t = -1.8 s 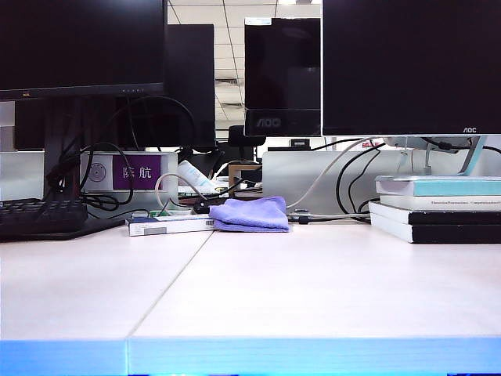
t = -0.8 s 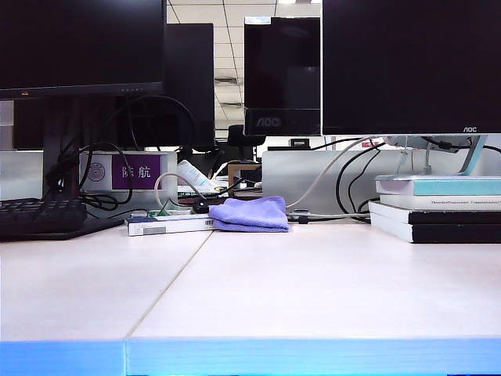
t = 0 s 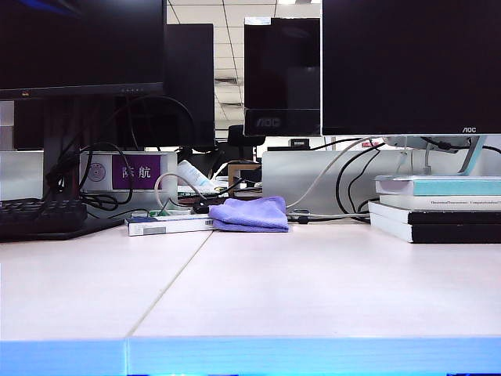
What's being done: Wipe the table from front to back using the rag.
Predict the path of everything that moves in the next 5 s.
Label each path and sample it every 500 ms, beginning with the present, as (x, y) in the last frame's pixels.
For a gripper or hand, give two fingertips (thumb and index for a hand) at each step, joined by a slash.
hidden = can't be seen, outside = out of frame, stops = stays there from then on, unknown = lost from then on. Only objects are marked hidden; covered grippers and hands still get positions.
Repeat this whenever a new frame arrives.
human hand: outside outside outside outside (153, 98)/(172, 20) (187, 37)/(164, 27) (148, 8)/(117, 22) (147, 39)/(148, 13) (180, 64)/(154, 44) (149, 106)/(67, 98) outside
robot's left gripper: (66, 8)/(69, 7) (177, 65)/(180, 64) (218, 136)/(249, 131) (238, 154)/(268, 150) (245, 191)/(274, 189) (243, 212)/(263, 212) (255, 199)/(256, 199) (248, 197)/(270, 197) (247, 213)/(264, 213) (253, 223)/(255, 223) (257, 218)/(259, 218)

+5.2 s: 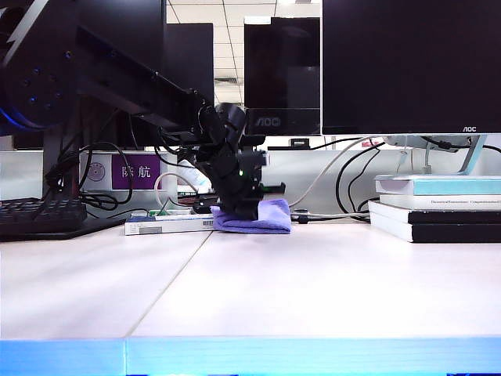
purple folded rag: (252, 217) (253, 216) (251, 217) (251, 219) (251, 220) (252, 223) (254, 226) (261, 229) (271, 232) (282, 234) (294, 236)
human hand: outside outside outside (164, 17)/(94, 67) (152, 13)/(51, 57) outside outside outside outside outside outside
robot's left gripper: (257, 220)/(259, 220) (264, 204)/(273, 204) (254, 204)/(265, 203) (254, 222)/(259, 222) (255, 227)/(257, 227) (252, 229)/(253, 229) (259, 233)/(260, 233) (258, 237)/(259, 237) (273, 236)/(275, 235) (290, 238)/(292, 238) (301, 242)/(303, 241)

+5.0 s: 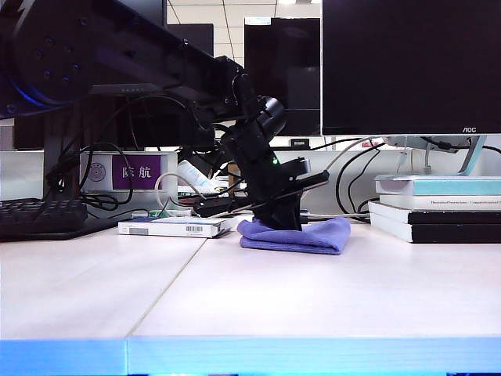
purple folded rag: (294, 236) (283, 236) (280, 235) (251, 225) (254, 233) (243, 239) (234, 245) (220, 257) (206, 278) (180, 295) (183, 292)
robot's left gripper: (300, 242)/(302, 241) (285, 242)/(287, 241) (283, 242)/(285, 241) (262, 202)/(264, 201) (259, 241)/(261, 241) (249, 245)/(251, 244) (240, 251)/(242, 250) (228, 264)/(231, 263) (215, 283)/(218, 282) (187, 299)/(191, 299) (193, 295)/(196, 294)

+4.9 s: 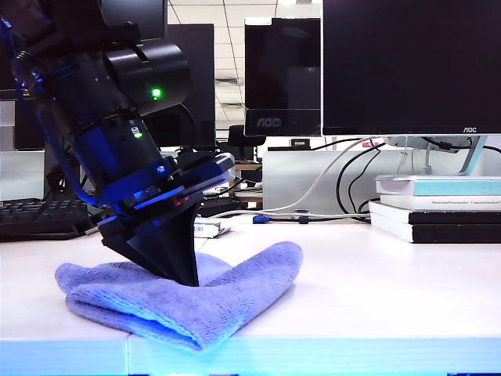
purple folded rag: (181, 295) (188, 279) (183, 246) (193, 261) (197, 269) stops
robot's left gripper: (192, 295)/(195, 295) (198, 282)/(201, 282) (207, 190)/(241, 178) (204, 130)/(242, 112) outside outside outside outside (9, 155)/(12, 154) outside outside
robot's right gripper: outside outside outside outside outside outside (392, 8)/(397, 10) (441, 74)/(447, 76) (499, 159)/outside stops

